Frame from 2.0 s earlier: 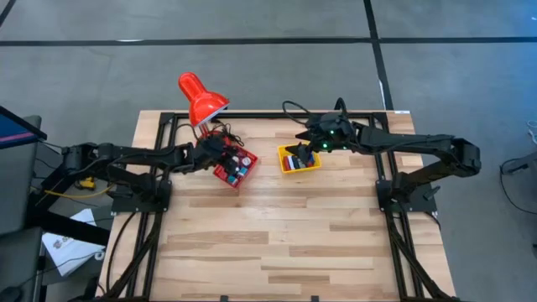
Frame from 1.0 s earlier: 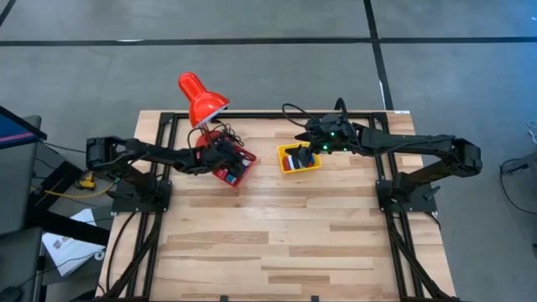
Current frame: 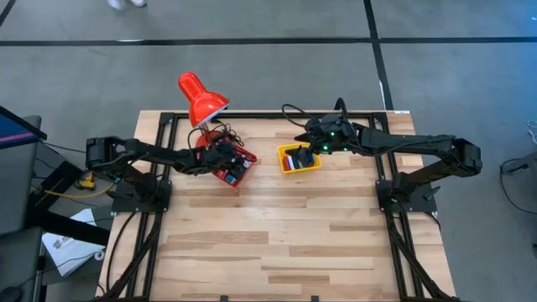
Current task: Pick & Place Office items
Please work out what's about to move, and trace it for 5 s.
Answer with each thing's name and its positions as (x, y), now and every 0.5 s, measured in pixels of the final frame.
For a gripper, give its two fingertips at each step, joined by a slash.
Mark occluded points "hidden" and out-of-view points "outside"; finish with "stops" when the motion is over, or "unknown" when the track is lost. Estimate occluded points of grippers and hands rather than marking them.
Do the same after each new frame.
robot's left gripper: (235, 156)/(243, 162) (234, 148)/(242, 155) (228, 151)/(237, 158) (230, 156)/(240, 163) (233, 152)/(242, 159) (231, 150)/(241, 156) (234, 153)/(244, 159) (229, 155)/(238, 162) (219, 158)/(221, 169) (216, 168)/(216, 179) (215, 169)/(215, 180)
robot's right gripper: (286, 151)/(294, 139) (285, 150)/(293, 137) (286, 150)/(293, 137) (286, 150)/(294, 137) (286, 150)/(294, 137) (286, 151)/(294, 138) (286, 151)/(295, 138) (296, 152)/(301, 136) (330, 158)/(333, 139) (339, 174)/(337, 154) (339, 175)/(338, 157)

